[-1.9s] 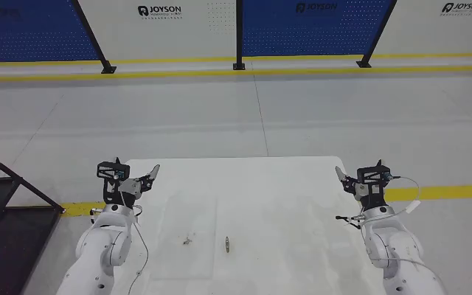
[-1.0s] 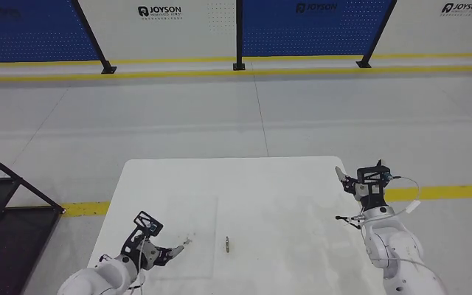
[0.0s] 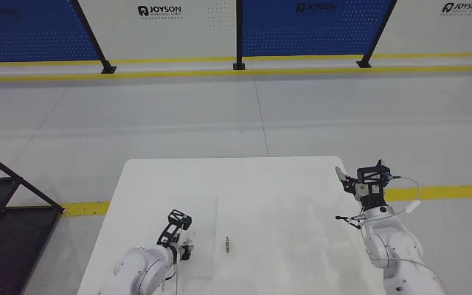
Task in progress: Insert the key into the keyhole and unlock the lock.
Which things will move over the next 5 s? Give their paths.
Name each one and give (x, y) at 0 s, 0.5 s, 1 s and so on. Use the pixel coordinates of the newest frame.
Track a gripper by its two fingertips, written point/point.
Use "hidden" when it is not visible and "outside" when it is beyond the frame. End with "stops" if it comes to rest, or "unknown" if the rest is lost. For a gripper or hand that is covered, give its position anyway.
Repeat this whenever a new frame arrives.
small silver key: (187, 240) hidden hidden (187, 225) (192, 228) (190, 227) (187, 225) (187, 225) (187, 225) (196, 226) (202, 227)
brass padlock: (227, 245) (227, 245) (227, 245) (227, 245) (227, 245) (227, 245) (227, 245) (227, 245) (227, 241) (244, 227) (251, 223)
robot's left gripper: (175, 239)/(196, 250) (179, 235)/(194, 244) (186, 236)/(187, 237) (189, 230)/(189, 230) (193, 227)/(193, 227) (186, 222)/(187, 222) (186, 222)/(187, 222) (186, 222)/(187, 222) (186, 222)/(187, 222) (193, 223)/(194, 223) (195, 224)/(195, 225)
robot's right gripper: (333, 169)/(381, 163) (333, 169)/(381, 163) (333, 169)/(381, 163) (333, 169)/(381, 163) (330, 171)/(377, 164) (252, 257)/(281, 221) (218, 277)/(245, 241) (214, 259)/(236, 236) (224, 241)/(225, 240) (237, 225)/(237, 224) (245, 222)/(246, 221)

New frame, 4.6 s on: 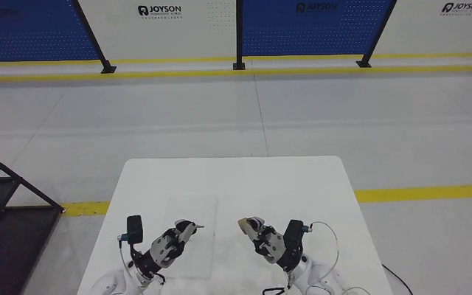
small silver key: (198, 226) (203, 227) (208, 227) (214, 229) (225, 232) (227, 230) (227, 228) (231, 225) (232, 224) stops
brass padlock: (249, 224) (252, 222) (256, 221) (259, 219) (257, 221) (255, 223) (253, 223) (252, 221) (250, 223) (251, 221) (248, 223)
robot's left gripper: (194, 224)/(194, 224) (195, 224)/(195, 225) (194, 224)/(194, 225) (208, 226)/(208, 226) (218, 229)/(218, 229) (221, 226)/(220, 226) (222, 224)/(222, 224) (224, 223)/(224, 223) stops
robot's right gripper: (244, 223)/(244, 222) (245, 222)/(246, 221) (251, 214)/(251, 213) (260, 213)/(260, 213) (254, 217)/(254, 216) (249, 221)/(249, 221) (253, 216)/(253, 215) (249, 216)/(249, 216) (247, 220)/(247, 219) stops

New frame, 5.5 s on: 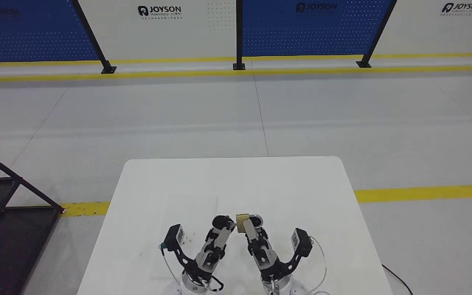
robot's left gripper: (227, 216)/(227, 232) (227, 219)/(227, 227) (228, 223)/(228, 223) (230, 226)/(230, 226) (231, 228)/(231, 228) (232, 231)/(232, 232) (229, 230)/(229, 230) (225, 230)/(224, 239) (230, 229)/(229, 234) (232, 233)/(232, 236) (235, 235)/(235, 235)

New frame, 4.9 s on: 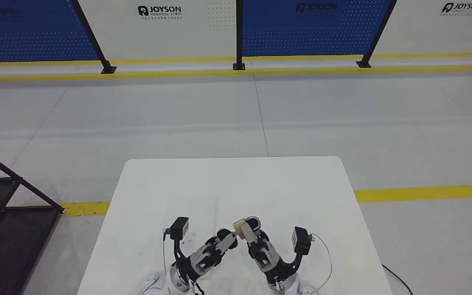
small silver key: (236, 233) (236, 233) (237, 233) (235, 231) (237, 227) (216, 234) (198, 243) (197, 246) (203, 243) (205, 243) (207, 242)
brass padlock: (246, 226) (246, 227) (247, 227) (248, 228) (251, 226) (224, 230) (203, 237) (200, 241) (206, 240) (208, 241) (214, 243)
robot's left gripper: (234, 234)/(234, 235) (235, 234)/(235, 235) (236, 231)/(236, 232) (233, 229)/(233, 229) (224, 222)/(233, 235) (183, 215)/(184, 256) (154, 213)/(156, 249) (149, 213)/(154, 247) (151, 213)/(159, 248) (151, 213)/(164, 247) (152, 214)/(166, 247)
robot's right gripper: (242, 222)/(242, 222) (239, 225)/(239, 225) (241, 225)/(241, 224) (241, 225)/(241, 224) (244, 223)/(244, 222) (234, 218)/(235, 217) (194, 241)/(194, 241) (182, 249)/(200, 237) (184, 258)/(214, 236) (190, 256)/(219, 234) (200, 251)/(227, 230)

